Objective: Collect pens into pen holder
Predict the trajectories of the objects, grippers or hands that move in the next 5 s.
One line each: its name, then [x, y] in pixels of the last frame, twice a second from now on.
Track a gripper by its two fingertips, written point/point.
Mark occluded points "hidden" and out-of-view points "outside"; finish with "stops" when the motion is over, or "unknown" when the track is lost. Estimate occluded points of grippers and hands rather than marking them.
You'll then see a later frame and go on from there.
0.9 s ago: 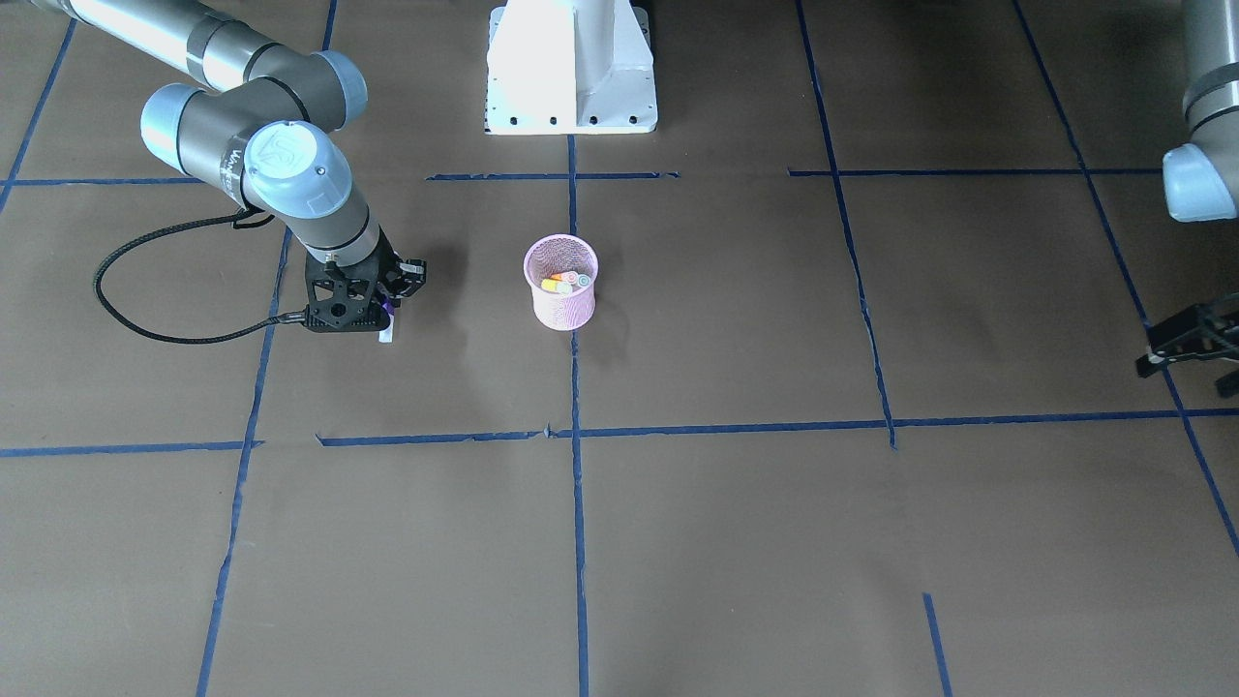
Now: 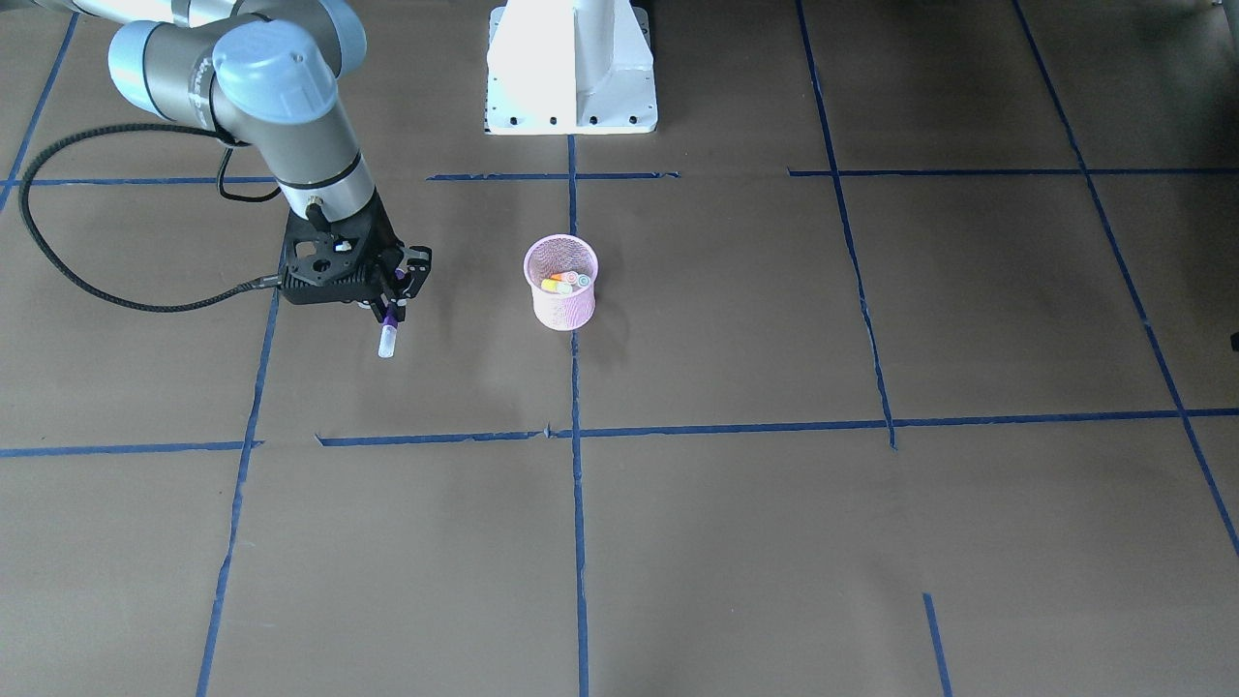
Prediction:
purple pen: [393, 321] [455, 295] [506, 262] [546, 242] [544, 266] [549, 277] [556, 287] stops
robot's left gripper: outside/[1233, 346] outside/[1237, 341] outside outside/[1237, 337] outside outside/[1237, 338] outside/[1237, 338] outside/[1237, 338] outside outside outside
robot's right gripper: [400, 316]/[387, 317] [459, 298]/[444, 300] [532, 265]/[517, 267] [564, 251]/[550, 254] [556, 274]/[542, 276] [560, 271]/[535, 275] [574, 262]/[502, 275] [469, 291]/[390, 299] [259, 314]/[167, 323] outside outside

